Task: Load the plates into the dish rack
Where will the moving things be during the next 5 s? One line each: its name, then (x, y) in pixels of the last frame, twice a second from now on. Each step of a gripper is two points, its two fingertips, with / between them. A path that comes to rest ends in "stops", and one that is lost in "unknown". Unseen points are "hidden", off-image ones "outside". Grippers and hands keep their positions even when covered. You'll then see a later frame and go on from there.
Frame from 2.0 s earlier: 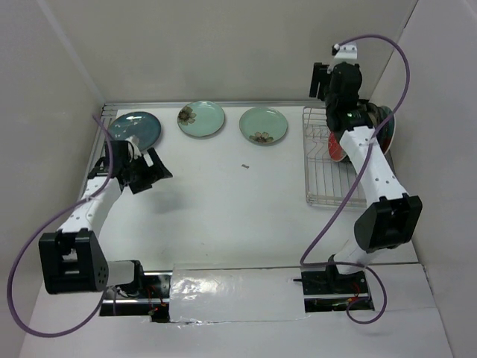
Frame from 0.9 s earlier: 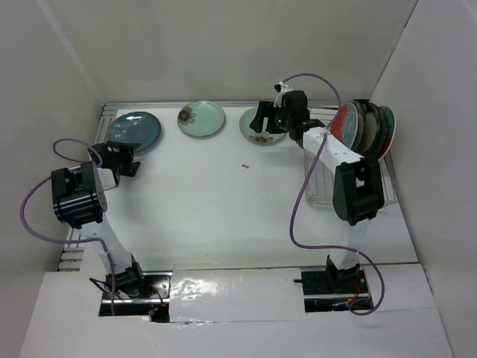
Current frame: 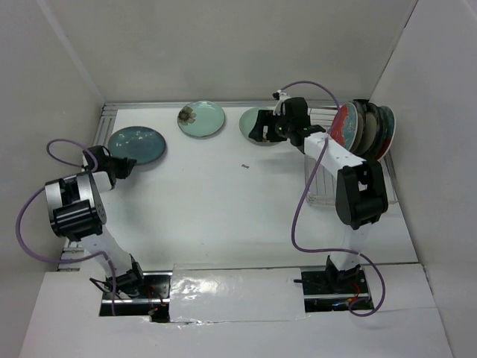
dark teal plate: (137, 145) (175, 145) (205, 144) (230, 136) (279, 120) (331, 115) (339, 126) (337, 129) stops
robot's left gripper: (134, 161)/(134, 160) (158, 161)/(159, 159) (192, 159)/(192, 158) (197, 155)/(201, 150) (188, 155)/(206, 147) (183, 165)/(203, 158) (183, 166)/(203, 159) (179, 160)/(196, 150) (183, 158)/(195, 145) (188, 147)/(195, 132) (194, 133)/(195, 130)
robot's right gripper: (250, 135)/(265, 135) (229, 130)/(241, 129) (222, 136)/(233, 136) (233, 138)/(234, 138) (308, 108)/(310, 108) (345, 113)/(348, 112) (353, 121)/(355, 121) (344, 131)/(347, 131) (337, 111)/(356, 112) (311, 96)/(333, 97) (301, 103)/(324, 104)

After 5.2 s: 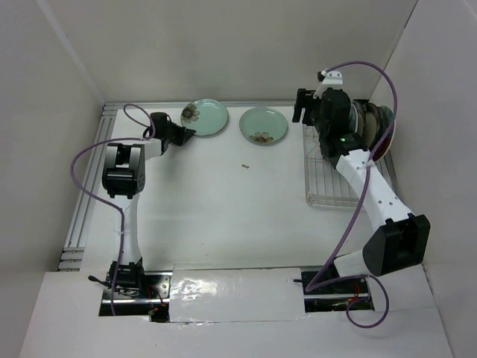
light green flower plate: (204, 117) (209, 141) (221, 143) (234, 140) (262, 130) (321, 104) (325, 119) (328, 130) stops
robot's left gripper: (193, 133)/(193, 133) (194, 154)/(194, 154) (199, 146)/(199, 146) (210, 151)/(210, 151) (200, 147)/(215, 139) (187, 163)/(206, 154) (187, 164)/(206, 155) (192, 165)/(210, 157) (205, 160)/(221, 150) (220, 150)/(231, 138) (241, 141)/(250, 129)
robot's right gripper: (295, 106)/(317, 106) (256, 128)/(276, 125) (242, 138)/(258, 136) (246, 138)/(246, 138) (279, 122)/(281, 122) (334, 99)/(337, 99) (338, 118)/(342, 117) (333, 128)/(336, 128) (323, 120)/(340, 120) (314, 99)/(335, 100) (309, 107)/(330, 108)

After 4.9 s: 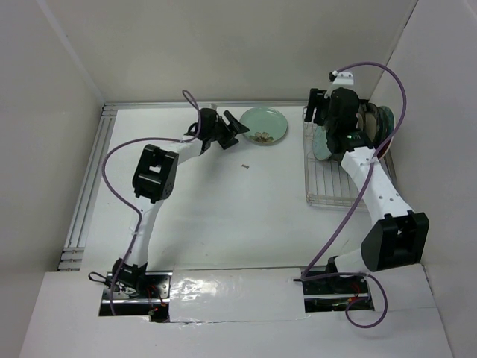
light green flower plate: (263, 125) (250, 134) (237, 142) (232, 144) (238, 142) (259, 138) (309, 111) (324, 118) (322, 129) (321, 133) (321, 133)
robot's left gripper: (237, 141)/(247, 130) (246, 137)/(246, 137) (227, 150)/(227, 150) (213, 150)/(213, 150) (216, 144)/(216, 144) (208, 143)/(219, 139) (180, 161)/(200, 155) (177, 167)/(199, 162) (178, 167)/(199, 162) (179, 166)/(200, 163) (176, 159)/(198, 156)
robot's right gripper: (310, 107)/(331, 108) (305, 110)/(326, 112) (288, 119)/(309, 118) (264, 133)/(283, 132) (255, 138)/(259, 138) (266, 140)/(268, 140) (325, 111)/(327, 111) (339, 113)/(341, 113) (333, 128)/(335, 128) (322, 122)/(339, 124) (321, 104)/(350, 109)

